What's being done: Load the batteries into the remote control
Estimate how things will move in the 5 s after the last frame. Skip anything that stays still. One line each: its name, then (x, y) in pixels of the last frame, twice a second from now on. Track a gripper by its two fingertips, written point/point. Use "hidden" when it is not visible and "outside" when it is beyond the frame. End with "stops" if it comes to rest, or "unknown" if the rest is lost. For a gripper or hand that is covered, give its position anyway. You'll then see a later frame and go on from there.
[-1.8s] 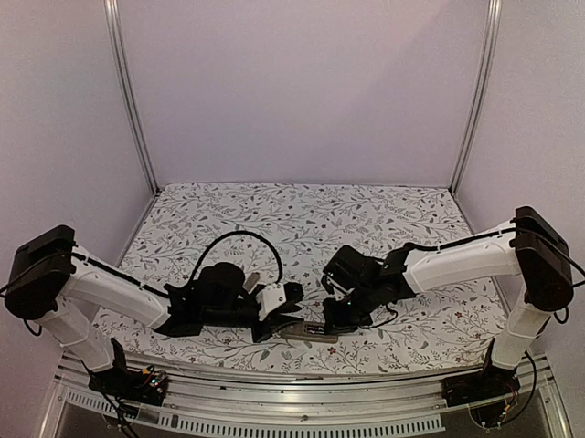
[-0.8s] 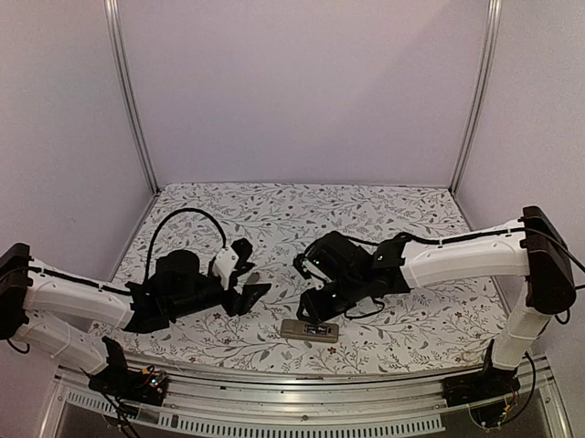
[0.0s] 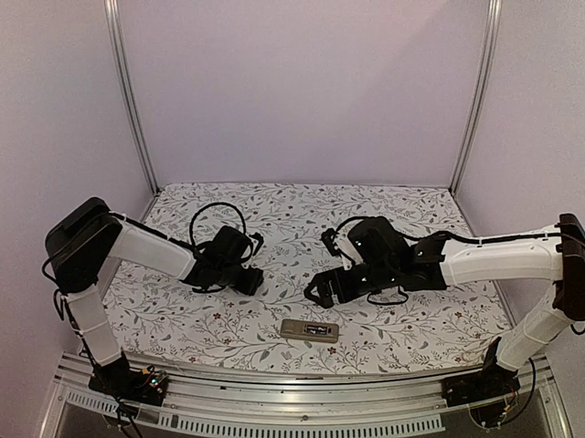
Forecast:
grey battery cover: hidden hidden hidden hidden (292, 288) hidden hidden hidden (300, 293) (304, 274) (303, 272)
robot's left gripper: (243, 273)/(260, 281) (250, 275)/(258, 279) (251, 278)/(257, 281) (279, 284)/(283, 290) (299, 285)/(302, 294) (300, 288)/(303, 297) (301, 289)/(303, 298) (298, 286)/(303, 308) (275, 288)/(284, 316) (290, 284)/(296, 301) (295, 278)/(298, 290)
robot's right gripper: (306, 294)/(336, 284) (307, 293)/(337, 283) (307, 293)/(337, 283) (324, 262)/(350, 261) (313, 282)/(325, 282) (301, 290)/(309, 290) (300, 292)/(304, 293) (300, 295)/(302, 296) (307, 295)/(309, 295) (315, 272)/(316, 271) (316, 272)/(316, 271)

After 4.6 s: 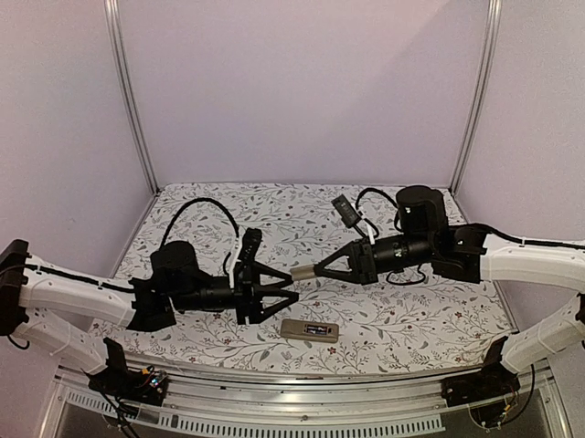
grey battery cover: (304, 272) (302, 272) (301, 272) (306, 268) (307, 272) (309, 273) (311, 273) (313, 281) (316, 309) (316, 326) (316, 327)
robot's left gripper: (293, 280)/(297, 296) (296, 277)/(298, 287) (299, 278)/(299, 279) (299, 277)/(299, 277) (304, 280)/(304, 280) (306, 282)/(307, 282) (309, 280)/(309, 280) (306, 277)/(312, 287) (261, 263)/(282, 286) (224, 277)/(252, 292) (224, 278)/(252, 292)
robot's right gripper: (316, 272)/(316, 271) (315, 272)/(316, 270) (315, 272)/(315, 270) (317, 277)/(322, 259) (313, 296)/(322, 241) (313, 282)/(314, 255) (313, 277)/(313, 262) (314, 277)/(314, 265) (325, 320)/(325, 310) (318, 327)/(319, 319) (324, 334)/(325, 327)

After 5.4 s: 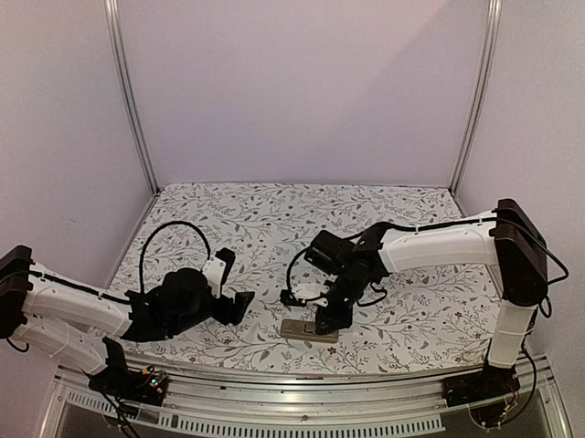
grey battery cover: (316, 328) (316, 328) (316, 328) (317, 328) (318, 328) (318, 328) (317, 328) (317, 328) (317, 328) (316, 328) (320, 344)
robot's left gripper: (226, 280)/(253, 295) (233, 291)/(258, 307) (241, 302)/(264, 321) (246, 306)/(268, 327) (252, 311)/(272, 334) (253, 311)/(273, 334) (254, 311)/(273, 334) (254, 310)/(274, 334) (255, 313)/(272, 339) stops
robot's right gripper: (320, 332)/(321, 325) (319, 334)/(320, 327) (319, 332)/(320, 325) (319, 332)/(320, 325) (319, 333)/(320, 326) (322, 333)/(323, 326) (320, 331)/(321, 324) (320, 332)/(320, 325) (319, 333)/(319, 326) (317, 334)/(317, 324) (309, 333)/(309, 320)

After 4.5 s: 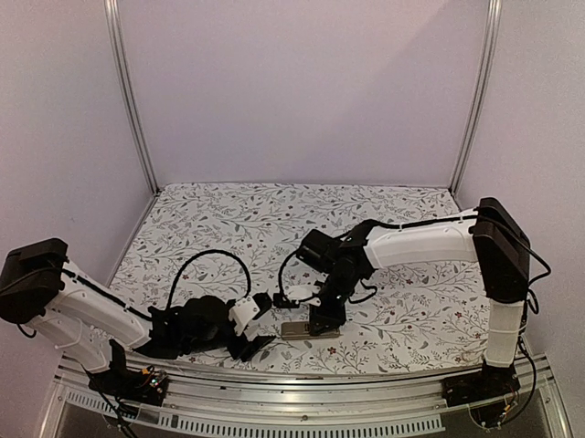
grey battery cover: (316, 328) (320, 345) (323, 358) stops
robot's left gripper: (257, 312)/(274, 338) (257, 313)/(273, 338) (260, 311)/(276, 343) (281, 290)/(292, 323) (286, 311)/(288, 341) (289, 323)/(293, 344) (282, 319)/(289, 349) (275, 307)/(284, 339) stops
robot's right gripper: (314, 333)/(315, 323) (307, 333)/(308, 318) (296, 303)/(301, 285) (344, 312)/(363, 310) (349, 321)/(364, 322) (342, 358)/(355, 358) (328, 362)/(345, 359) (323, 368)/(333, 354) (315, 376)/(323, 361) (314, 368)/(322, 356) (312, 361)/(322, 347)

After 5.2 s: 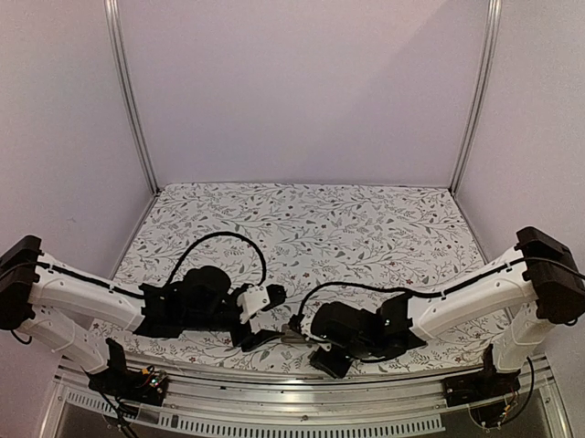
grey battery cover: (319, 359) (320, 360) (321, 360) (322, 360) (314, 345) (301, 307) (295, 283) (296, 280) (288, 259) (281, 245) (284, 248)
robot's left gripper: (273, 303)/(283, 336) (278, 316)/(285, 349) (279, 315)/(286, 348) (279, 309)/(287, 343) (281, 290)/(290, 317) (272, 263)/(278, 283) (282, 275)/(285, 281) (288, 277)/(288, 278) (271, 251)/(271, 251) (269, 242)/(270, 242) (275, 250)/(275, 250)
robot's right gripper: (313, 364)/(324, 346) (324, 373)/(338, 356) (322, 370)/(332, 358) (325, 368)/(330, 361) (323, 355)/(327, 347) (305, 295)/(308, 285) (303, 290)/(306, 279) (304, 287)/(306, 276) (316, 239)/(337, 223) (310, 227)/(320, 226) (300, 247)/(307, 246)

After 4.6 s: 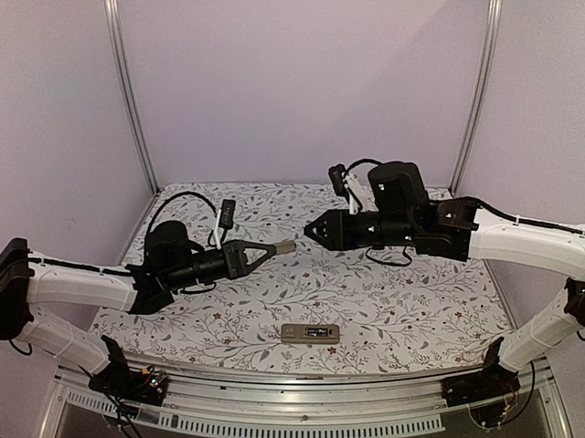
grey battery cover: (282, 247) (284, 249) (285, 250) (285, 251) (285, 251) (277, 271) (262, 309) (250, 312) stops
robot's left gripper: (273, 248)/(273, 248) (275, 250)/(275, 250) (276, 252)/(276, 252) (277, 253)/(277, 253) (277, 253)/(277, 253) (276, 256)/(281, 256) (268, 258)/(280, 261) (241, 270)/(265, 283) (229, 305)/(244, 311) (225, 313)/(243, 314) (234, 307)/(241, 307)
robot's right gripper: (306, 231)/(317, 230) (297, 248)/(304, 247) (299, 249)/(303, 249) (299, 252)/(302, 251) (299, 252)/(299, 252) (303, 253)/(303, 253) (319, 268)/(319, 268) (306, 271)/(319, 268) (294, 281)/(305, 275) (297, 286)/(307, 281) (297, 284)/(307, 279)

